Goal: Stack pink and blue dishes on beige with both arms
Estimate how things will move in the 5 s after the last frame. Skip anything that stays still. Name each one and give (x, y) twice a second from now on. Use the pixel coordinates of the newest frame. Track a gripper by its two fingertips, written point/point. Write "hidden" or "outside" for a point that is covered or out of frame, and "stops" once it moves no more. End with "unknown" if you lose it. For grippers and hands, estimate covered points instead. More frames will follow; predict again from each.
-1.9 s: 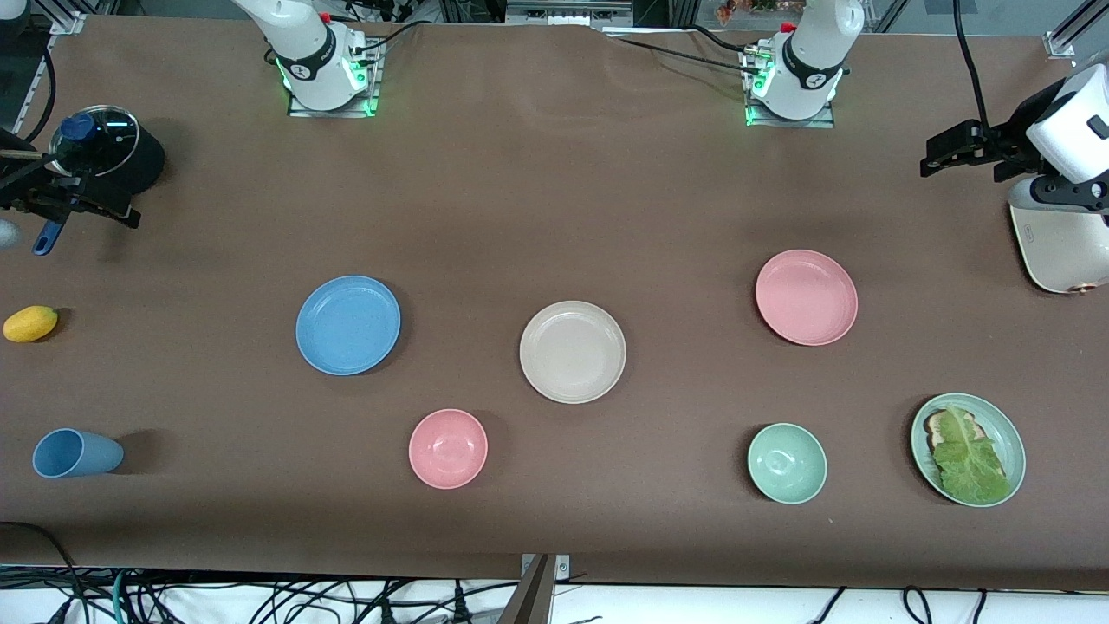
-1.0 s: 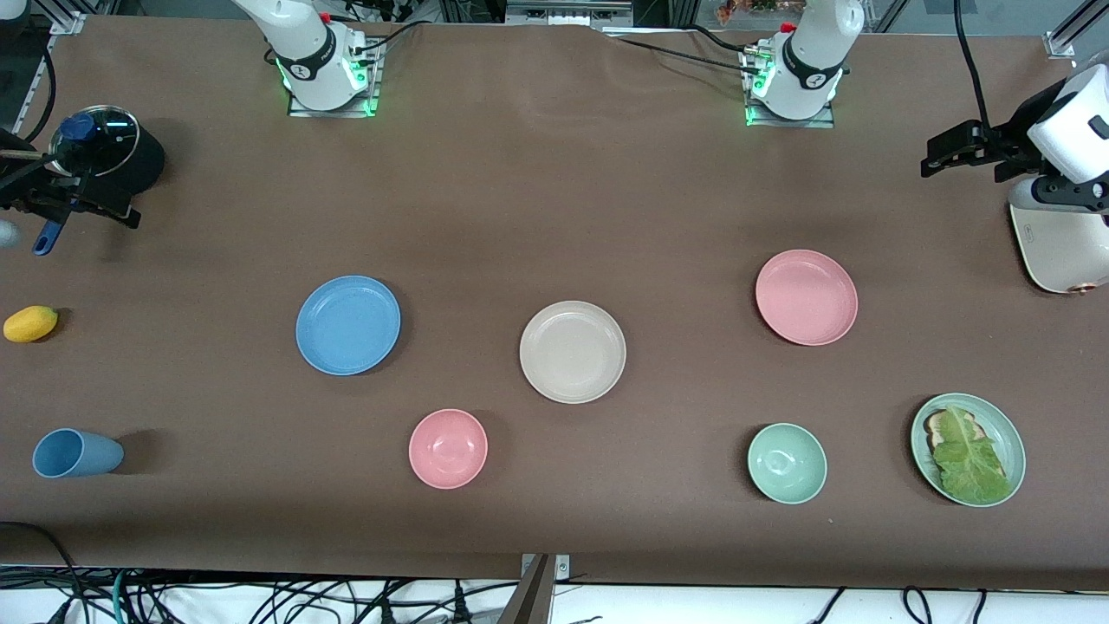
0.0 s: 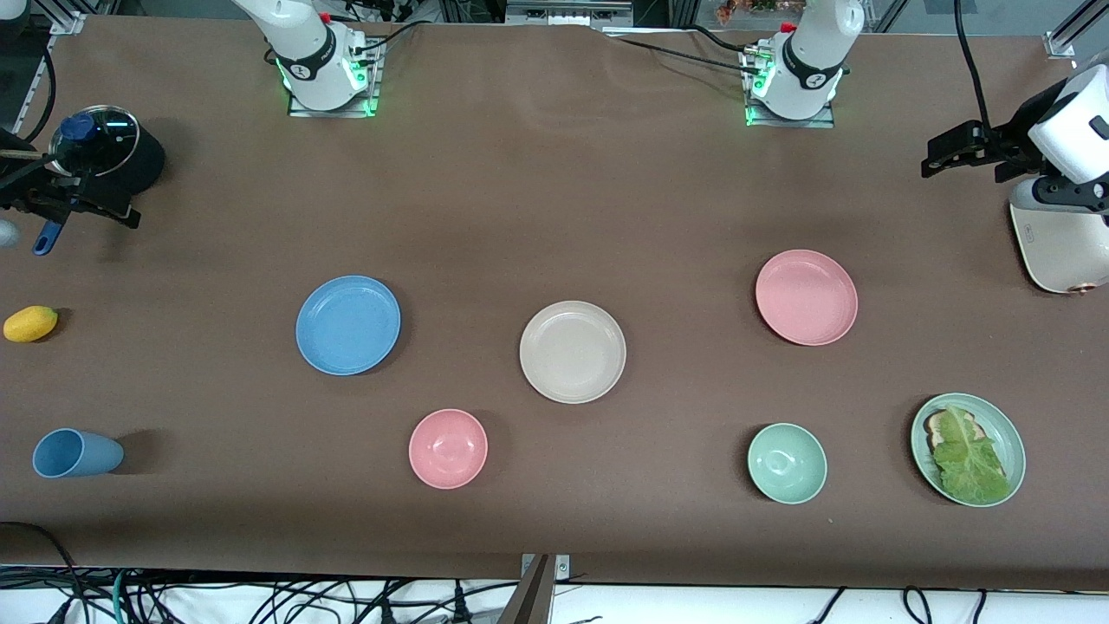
robot's left gripper: (926, 170)/(993, 174) (920, 186)/(987, 191) (897, 229)/(957, 233) (878, 287)/(934, 289) (845, 308)/(896, 310) (856, 346)/(902, 344) (850, 341)/(892, 342) (836, 313)/(876, 317) (836, 306)/(872, 314) (831, 306)/(864, 315) (836, 310)/(851, 314)

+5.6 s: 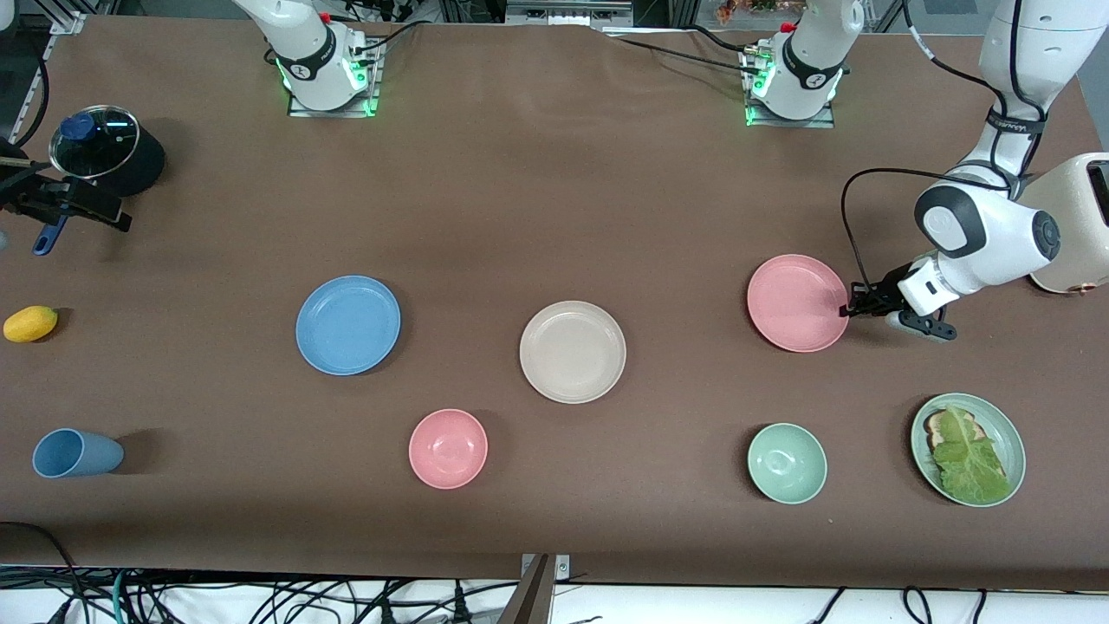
pink plate: (797, 303) (797, 308) (783, 307) (745, 311) (687, 314) (627, 318) (587, 328) (574, 337) (572, 349) stops
robot's left gripper: (842, 313)/(844, 314) (842, 318)/(843, 319) (845, 315)/(847, 316) (804, 319)/(806, 319) (739, 318)/(742, 318) (677, 315)/(679, 315) (634, 321)/(636, 321) (621, 327)/(623, 326) (620, 339)/(622, 339) (615, 345)/(630, 342) (615, 347)/(648, 342)

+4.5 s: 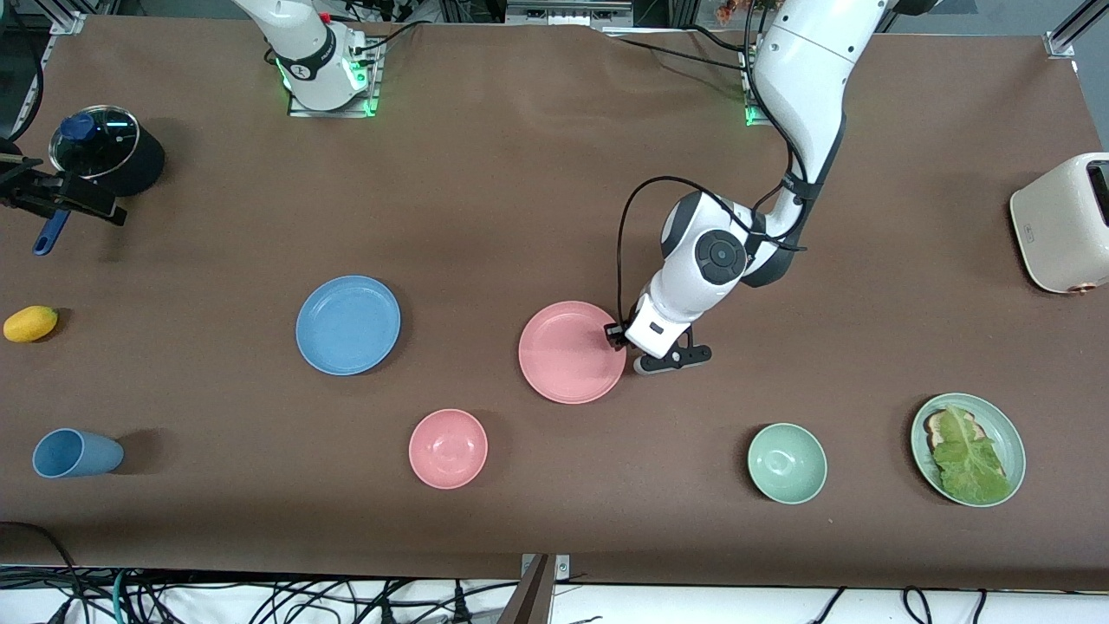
blue plate: (348, 324) (348, 324) (348, 324) (348, 324) (348, 324) (348, 324) (349, 325) (351, 328) (367, 328) (430, 328) (520, 329)
robot's left gripper: (615, 345)/(629, 342) (614, 348)/(644, 344) (639, 335)/(687, 326) (677, 330)/(729, 324) (759, 325)/(812, 327) (837, 328)/(891, 334) (879, 323)/(929, 328) (910, 272)/(970, 275) (920, 194)/(982, 197) (920, 161)/(986, 167) (918, 162)/(983, 167)
robot's right gripper: (57, 213)/(121, 219) (57, 213)/(121, 219) (116, 230)/(176, 233) (208, 295)/(258, 297) (253, 322)/(295, 328) (278, 319)/(317, 325) (296, 319)/(319, 321) (305, 321)/(308, 321) (302, 320)/(304, 320) (374, 311)/(376, 312) (485, 307)/(487, 308)

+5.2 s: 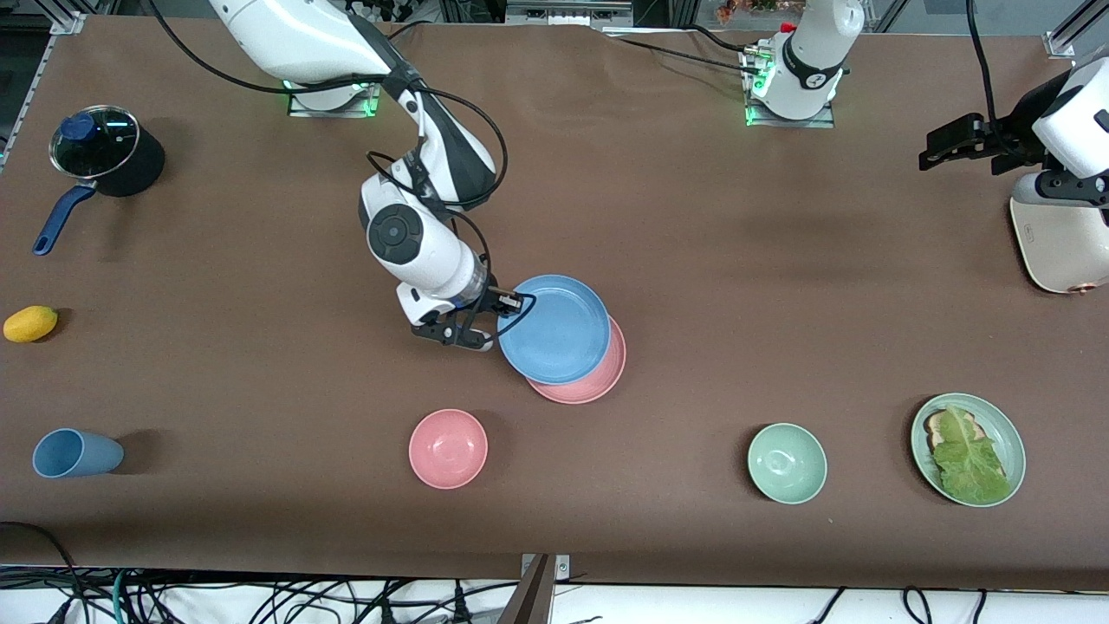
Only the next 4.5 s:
blue plate: (554, 329) (567, 342) stops
robot's right gripper: (503, 313)/(505, 313) (518, 331)/(520, 332) (519, 336)/(521, 337) (505, 342)/(527, 345) (431, 335)/(479, 341) (291, 327)/(348, 326) (179, 292)/(246, 292) (112, 265)/(181, 257) (102, 205)/(172, 199) (88, 232)/(158, 233)

